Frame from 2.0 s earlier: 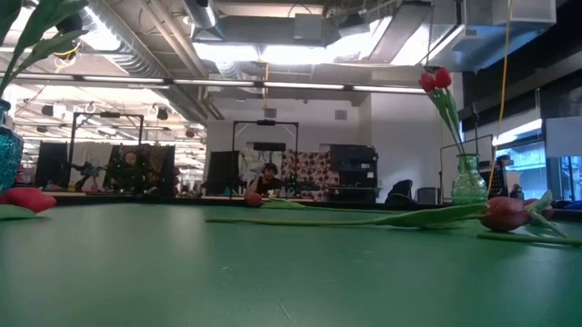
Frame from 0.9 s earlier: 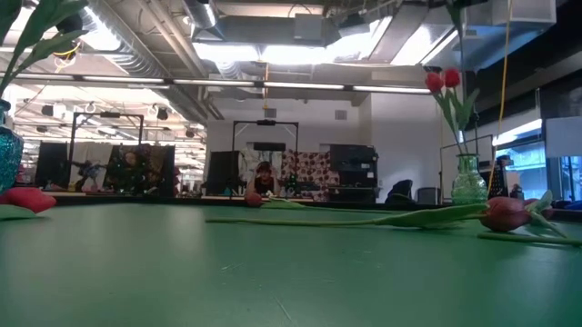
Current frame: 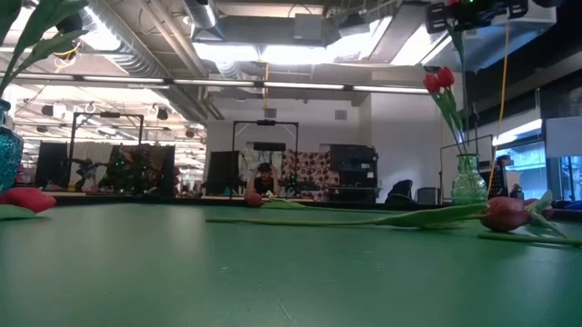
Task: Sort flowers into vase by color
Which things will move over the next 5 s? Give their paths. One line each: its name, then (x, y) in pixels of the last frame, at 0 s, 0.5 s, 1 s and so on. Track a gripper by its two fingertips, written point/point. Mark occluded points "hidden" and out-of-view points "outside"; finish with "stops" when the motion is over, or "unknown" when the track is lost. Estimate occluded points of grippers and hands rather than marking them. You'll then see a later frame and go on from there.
red tulip: (460, 59) (464, 75) (466, 91) (468, 102) (470, 110) stops
robot's right gripper: (455, 30)/(455, 30) (458, 50)/(458, 50) (464, 73)/(467, 73) (452, 70)/(467, 70) (441, 39)/(463, 43) (413, 7)/(425, 15) outside outside outside outside outside

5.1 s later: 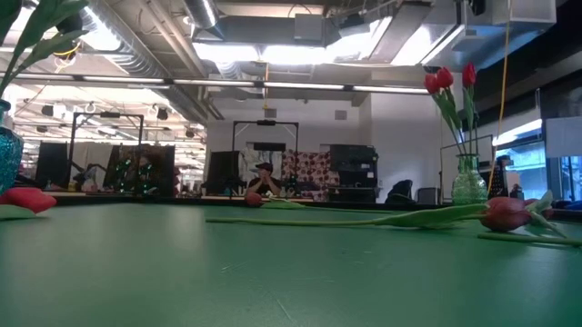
robot's right gripper: outside outside outside outside/(422, 1) outside/(421, 1) outside/(422, 2) outside/(422, 3) outside/(423, 4) outside/(424, 7) outside outside

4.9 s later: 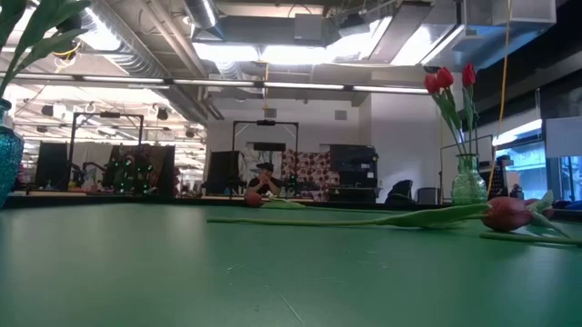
red tulip: hidden hidden hidden hidden hidden hidden (452, 25) (458, 30) (464, 38) (467, 55) (467, 68)
robot's right gripper: outside outside outside outside outside outside (440, 34)/(441, 34) (463, 3)/(463, 3) (458, 33)/(459, 33) (467, 47)/(468, 47) (469, 61)/(470, 61)

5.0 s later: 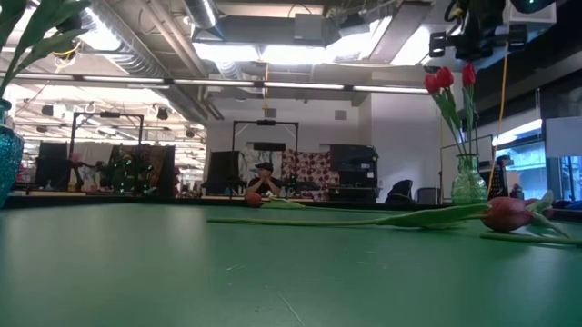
red tulip: (447, 114) (447, 114) (447, 114) (451, 123) (453, 127) (452, 126) (450, 124) (448, 125) (445, 128) (443, 121) (444, 120)
red tulip: (454, 113) (454, 113) (454, 114) (457, 120) (458, 124) (457, 124) (457, 124) (454, 126) (449, 128) (446, 122) (447, 122)
red tulip: (470, 110) (469, 111) (468, 113) (468, 118) (467, 122) (467, 123) (467, 124) (466, 127) (465, 131) (466, 126) (469, 129)
red tulip: (467, 68) (462, 62) (463, 80) (465, 88) (467, 93) (468, 95) (469, 96) (470, 100) (471, 104) (471, 101) (475, 105)
robot's right gripper: (469, 61)/(470, 61) (461, 51)/(462, 51) (463, 66)/(464, 66) (463, 77)/(464, 77) (462, 85)/(465, 85) (453, 92)/(454, 92) (461, 86)/(463, 86) (461, 104)/(463, 104) (453, 105)/(455, 105) (463, 98)/(465, 98) (471, 112)/(473, 112)

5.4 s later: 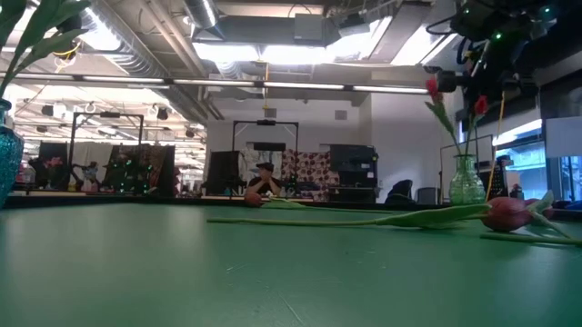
green glass vase: (467, 183) (467, 183) (468, 183) (468, 183) (462, 187) (456, 192) (449, 194) stops
red tulip: (446, 119) (446, 120) (448, 118) (447, 112) (476, 137) (534, 183) (538, 197) (538, 203) stops
red tulip: (447, 121) (449, 122) (449, 118) (448, 112) (480, 137) (538, 181) (541, 196) (542, 201) stops
red tulip: (472, 131) (472, 128) (474, 123) (477, 113) (503, 137) (539, 181) (543, 197) (544, 204) stops
red tulip: (478, 108) (488, 108) (497, 105) (500, 99) (502, 103) (507, 109) (513, 122) (518, 128) (526, 137) (532, 164) (537, 195)
robot's right gripper: (467, 116)/(469, 116) (457, 112)/(467, 114) (454, 109)/(464, 113) (456, 100)/(466, 106) (459, 101)/(468, 106) (445, 98)/(454, 104) (471, 115)/(484, 120) (487, 115)/(513, 124) (507, 107)/(546, 117) (527, 86)/(530, 88) (446, 141)/(454, 144)

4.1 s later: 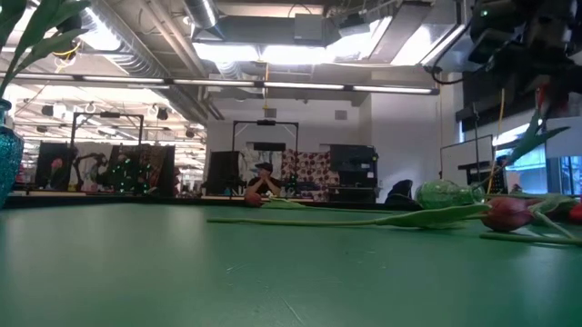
green glass vase: (448, 195) (450, 196) (452, 196) (449, 196) (447, 197) (449, 198) (437, 189) (434, 191) (431, 193) (425, 195) (422, 195)
red tulip: (527, 139) (533, 170) (538, 202) (538, 203) (538, 203) (542, 205) (542, 203) (542, 205) (542, 207) stops
pink tulip: (550, 235) (550, 235) (550, 235) (550, 235) (550, 235) (551, 238) (551, 241) (553, 245) (555, 249) stops
robot's left gripper: outside outside outside outside outside outside outside outside outside outside (289, 32)/(296, 9)
robot's right gripper: (512, 106)/(545, 114) (495, 92)/(500, 94) (446, 156)/(459, 159) (457, 192)/(483, 184) (463, 210)/(482, 202) (471, 215)/(482, 210) (463, 200)/(472, 196) (477, 202)/(482, 198) (480, 211)/(474, 206) (485, 206)/(473, 201) (482, 195)/(473, 192)

